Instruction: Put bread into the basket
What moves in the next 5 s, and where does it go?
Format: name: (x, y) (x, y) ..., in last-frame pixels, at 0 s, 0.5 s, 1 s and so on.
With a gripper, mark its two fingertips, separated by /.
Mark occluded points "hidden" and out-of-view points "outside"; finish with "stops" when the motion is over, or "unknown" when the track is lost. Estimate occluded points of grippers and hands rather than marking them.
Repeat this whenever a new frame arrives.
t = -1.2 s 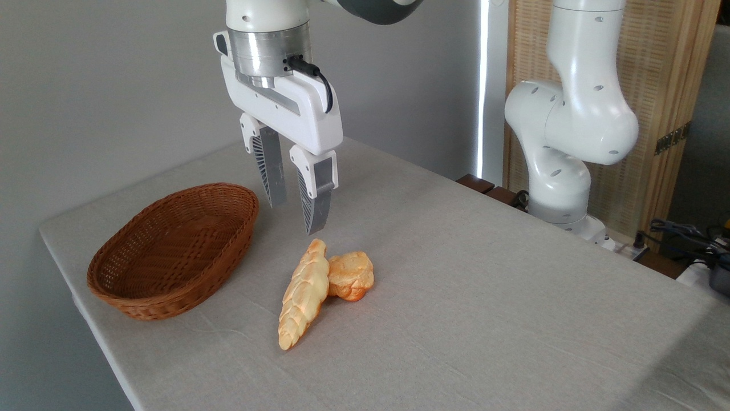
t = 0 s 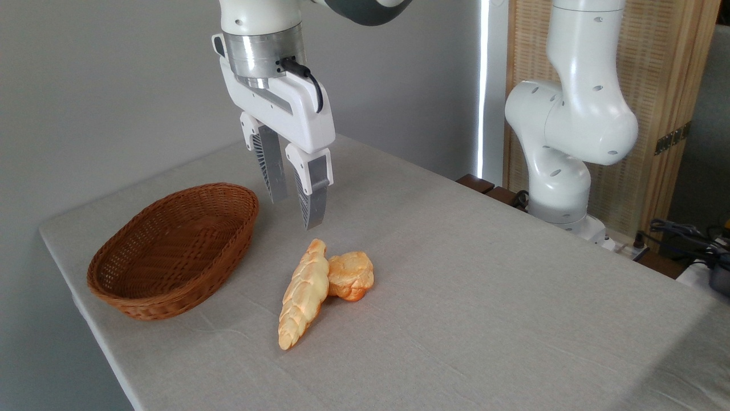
long braided bread: (303, 295) (303, 295) (303, 295) (305, 296) (309, 299) (311, 300) (311, 300) (308, 297) (283, 273) (223, 232) (195, 237)
robot gripper: (279, 201)/(314, 227) (278, 224)/(312, 250) (276, 247)/(311, 272) (280, 267)/(314, 291) (294, 284)/(324, 305) (300, 292)/(328, 311) (303, 294)/(326, 309) (303, 292)/(319, 302) (278, 264)/(293, 274) (217, 218)/(235, 229) (175, 216)/(199, 234)

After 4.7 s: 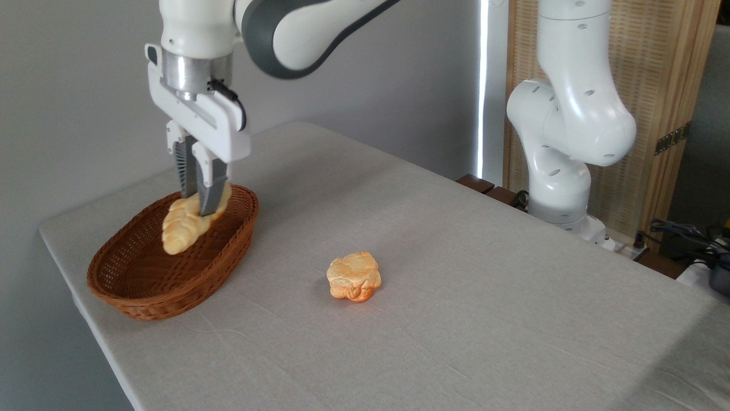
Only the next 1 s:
long braided bread: (196, 217) (194, 251) (193, 252)
robot gripper: (189, 202)/(209, 213) (165, 225)/(193, 248) (194, 210)/(227, 234)

